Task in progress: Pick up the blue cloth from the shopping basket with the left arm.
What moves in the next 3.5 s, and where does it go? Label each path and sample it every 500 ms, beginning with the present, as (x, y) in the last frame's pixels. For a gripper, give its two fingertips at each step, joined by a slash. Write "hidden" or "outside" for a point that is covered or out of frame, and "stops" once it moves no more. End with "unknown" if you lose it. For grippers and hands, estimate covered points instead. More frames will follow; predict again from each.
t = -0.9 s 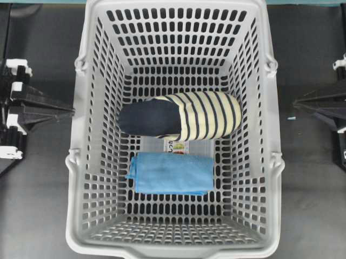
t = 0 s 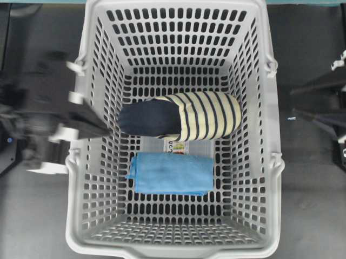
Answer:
blue cloth: (172, 173) (172, 173) (172, 174) (171, 174) (170, 171) (165, 161) (161, 158) (160, 158)
robot's left gripper: (120, 127)/(119, 132) (171, 126)/(168, 163) (190, 145)/(187, 185) (187, 152)/(184, 187) (189, 166)/(188, 174) (189, 150)/(188, 161) (181, 145)/(180, 157) (182, 145)/(181, 157)
robot's right gripper: (307, 115)/(304, 82) (309, 121)/(305, 73) (309, 119)/(305, 71) (308, 114)/(305, 68) stops

